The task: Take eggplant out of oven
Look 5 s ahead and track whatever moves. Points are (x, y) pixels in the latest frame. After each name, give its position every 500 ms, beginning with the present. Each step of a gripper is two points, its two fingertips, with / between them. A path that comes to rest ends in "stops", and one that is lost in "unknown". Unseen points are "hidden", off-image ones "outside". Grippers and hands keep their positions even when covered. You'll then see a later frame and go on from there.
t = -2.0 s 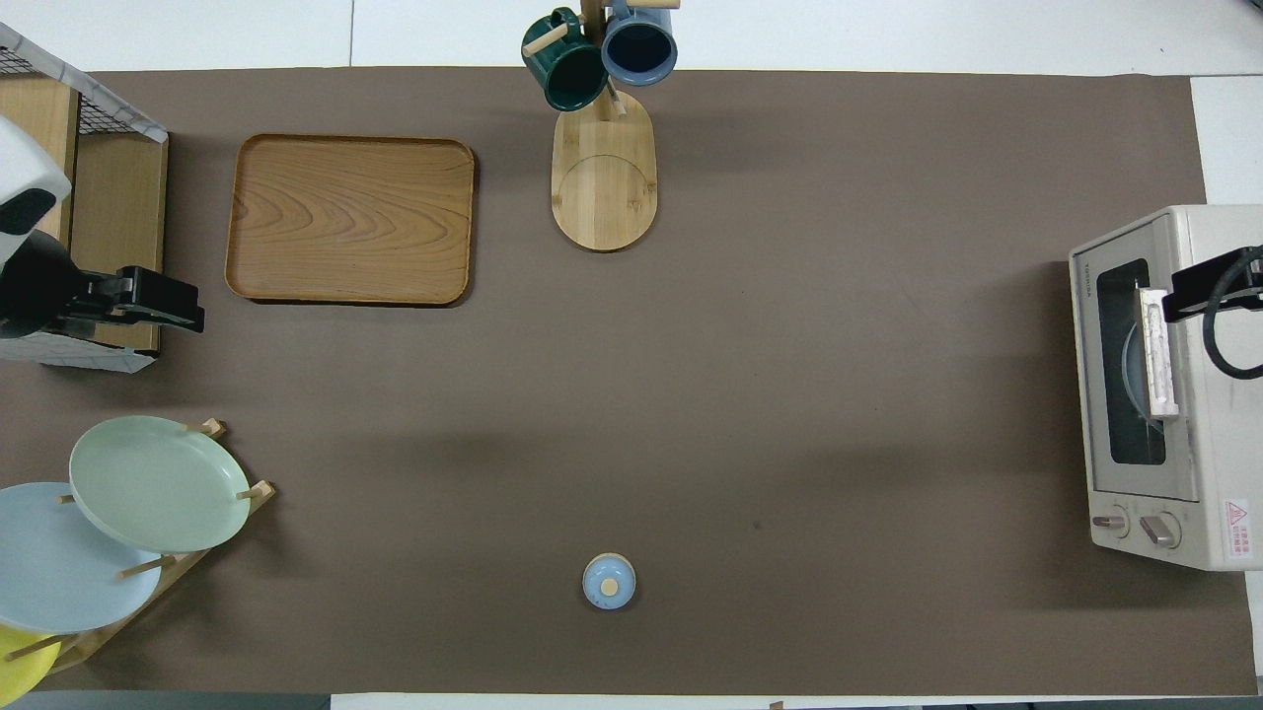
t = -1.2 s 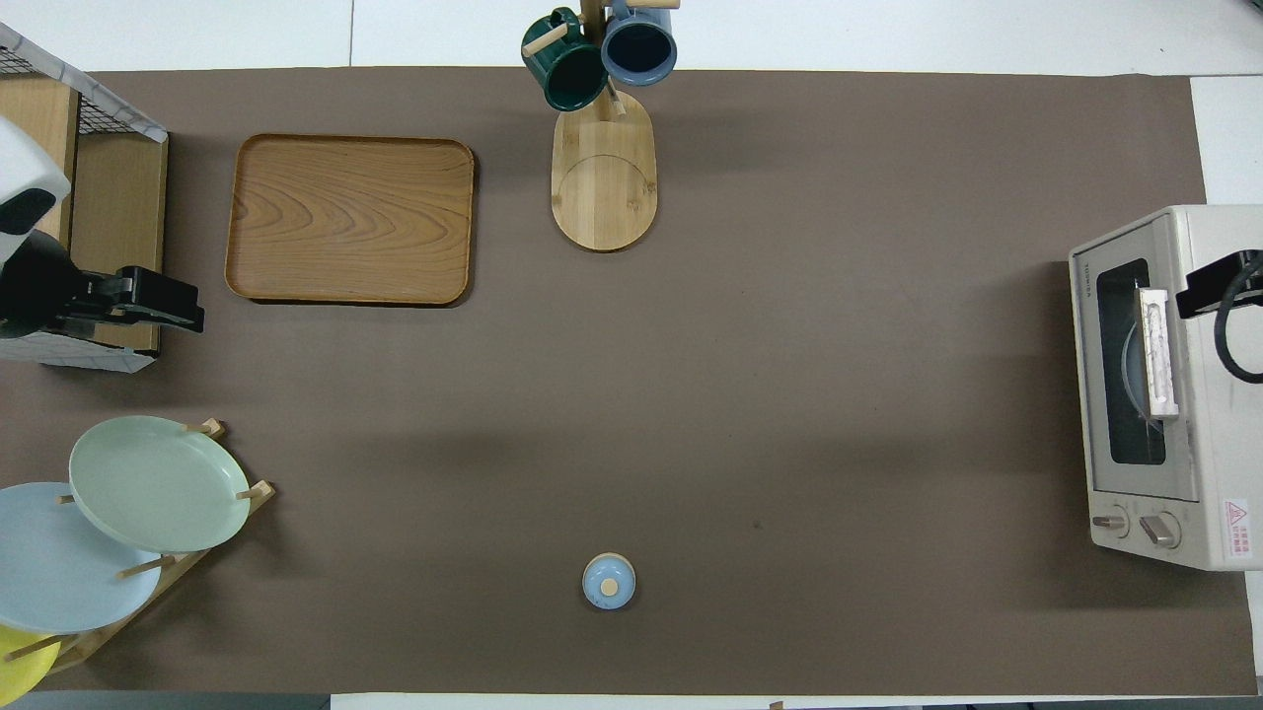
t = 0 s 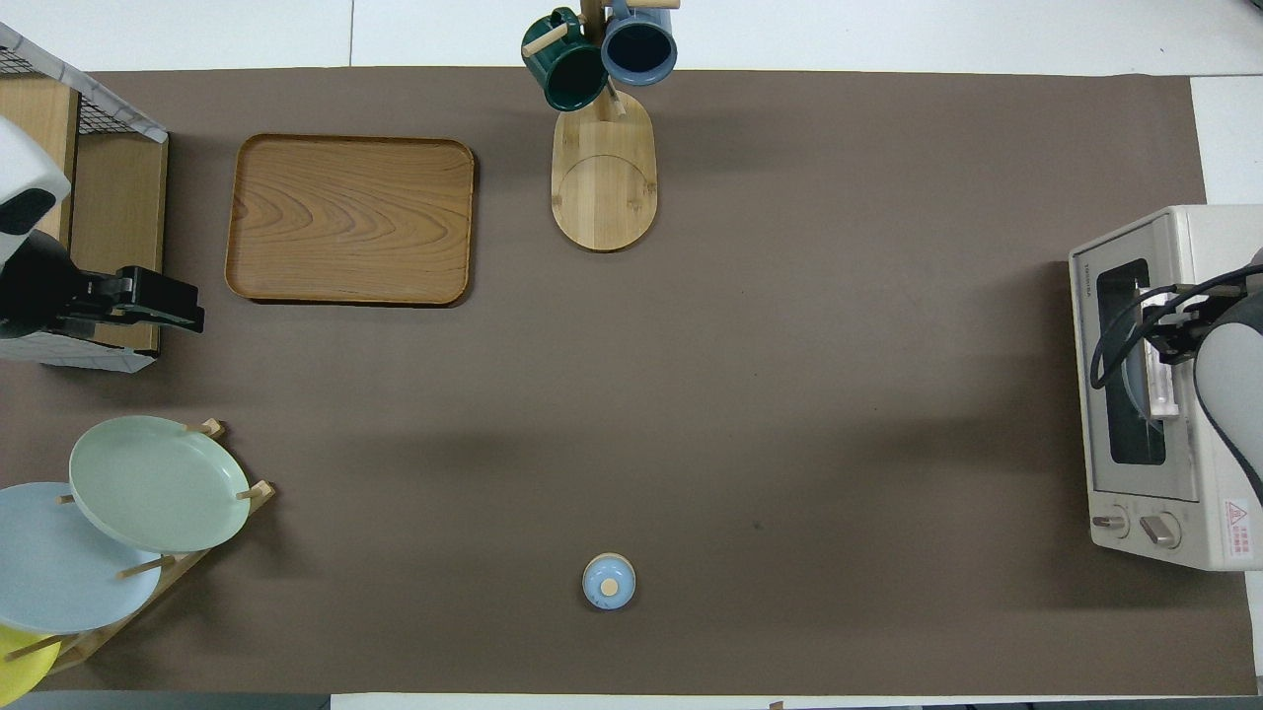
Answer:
light blue plate: (1190, 367) (1190, 367) hidden hidden hidden hidden (1111, 371) (1105, 369) (1105, 365) hidden (766, 363)
toaster oven door: (1133, 361) (1133, 361) (1102, 361) (1042, 367) (1028, 369) stops
robot's right gripper: (1170, 354)/(1169, 354) (1160, 363)/(1159, 363) (1095, 362)/(1095, 362) (980, 363)/(979, 363) (956, 360)/(955, 360) (967, 354)/(967, 354) (1045, 350)/(999, 345) (1030, 363)/(996, 360) (1023, 366)/(1018, 366) (872, 358)/(870, 358) (675, 363)/(673, 363)

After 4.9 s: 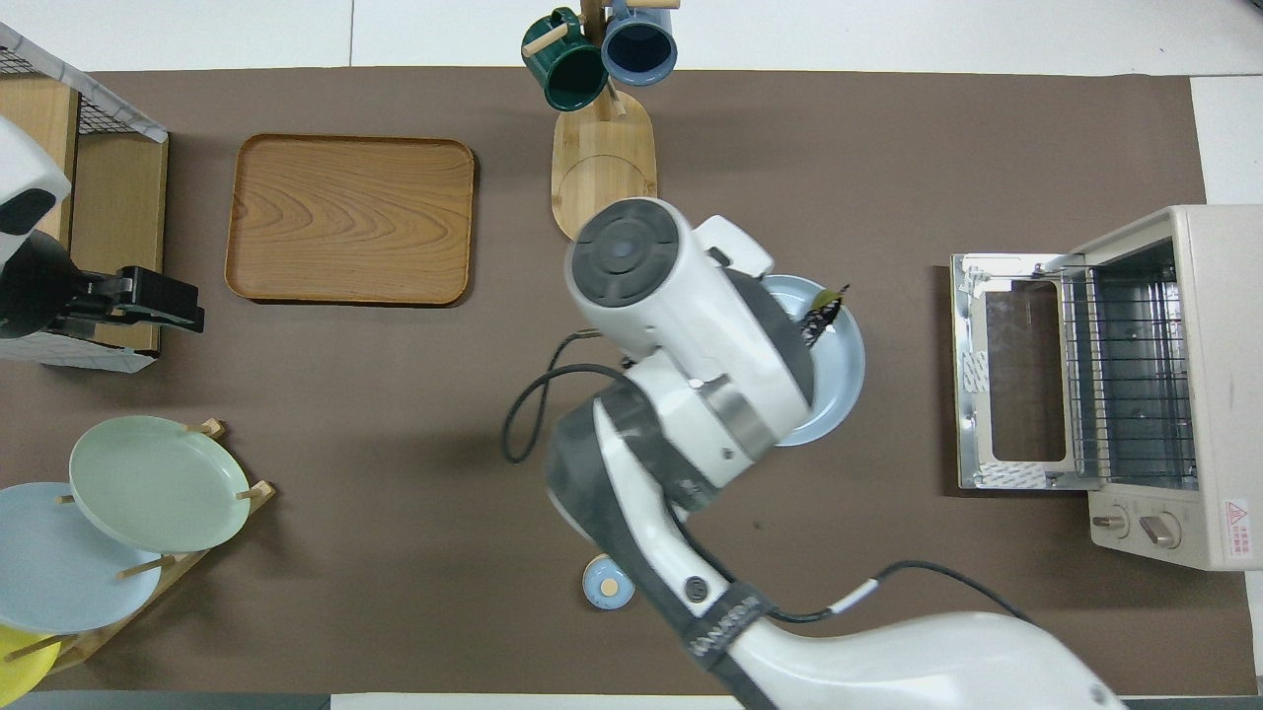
dark purple eggplant: (793, 347) (653, 372) (629, 383) hidden (618, 391) (618, 391) (618, 391) (618, 391) (618, 391) (616, 389) (600, 378)
light blue plate: (782, 361) (645, 376) (622, 386) stops
toaster oven door: (1022, 371) (1022, 371) (1022, 371) (1022, 371) (1022, 371) (1022, 371) (1022, 371) (1022, 371) (1033, 368) (1096, 361) (1122, 361)
robot's left gripper: (190, 317)/(87, 323) (190, 317)/(87, 323) (190, 317)/(87, 323) (191, 317)/(87, 323) (209, 317)/(106, 320) (383, 317)/(291, 309) (542, 353)/(467, 330) (611, 417)/(549, 382) (618, 420)/(561, 382) (615, 417)/(570, 387) (604, 410)/(579, 394)
robot's right gripper: (704, 362)/(702, 362) (573, 372)/(571, 372) (552, 380)/(549, 379) (604, 357)/(577, 352) (843, 336)/(843, 336) (920, 376)/(919, 376) (936, 376)/(935, 376) (946, 375)/(946, 375) (974, 364)/(974, 364) (1096, 349)/(1095, 349) (1149, 364)/(1148, 365)

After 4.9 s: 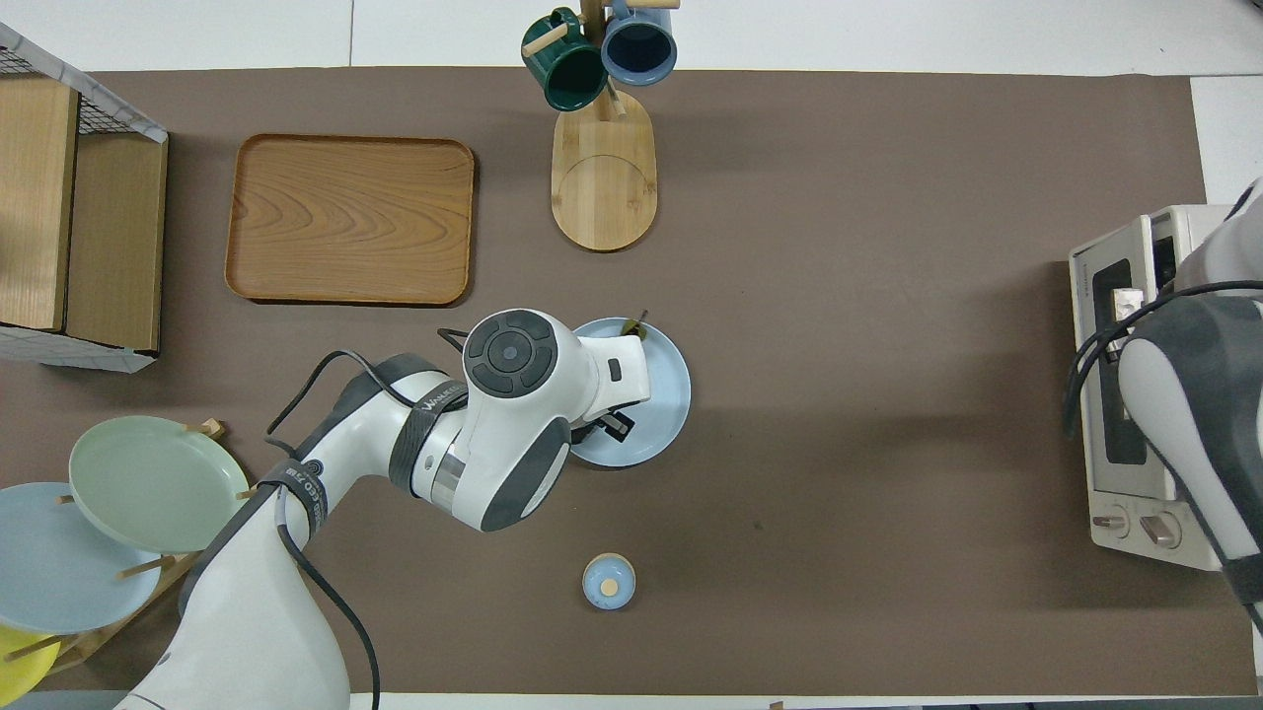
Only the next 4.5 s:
dark purple eggplant: (604, 381) (574, 354) (444, 255) (364, 217) (329, 202) stops
robot's left gripper: (607, 412)/(577, 392) (582, 379)/(555, 366) (457, 281)/(427, 278) (368, 233)/(340, 237) (343, 216)/(315, 221) (348, 207)/(294, 216) (240, 188)/(160, 207) (149, 266)/(49, 283) (206, 318)/(108, 328) (189, 336)/(85, 345)
robot's right gripper: (1139, 361)/(1138, 361) (1213, 359)/(1208, 359) (1236, 359)/(1167, 368) (1261, 352)/(1152, 367) (1259, 353)/(1149, 363) outside/(1155, 358) (1257, 337)/(1149, 345) outside/(1173, 323) (1256, 315)/(1148, 315) (1255, 306)/(1145, 310)

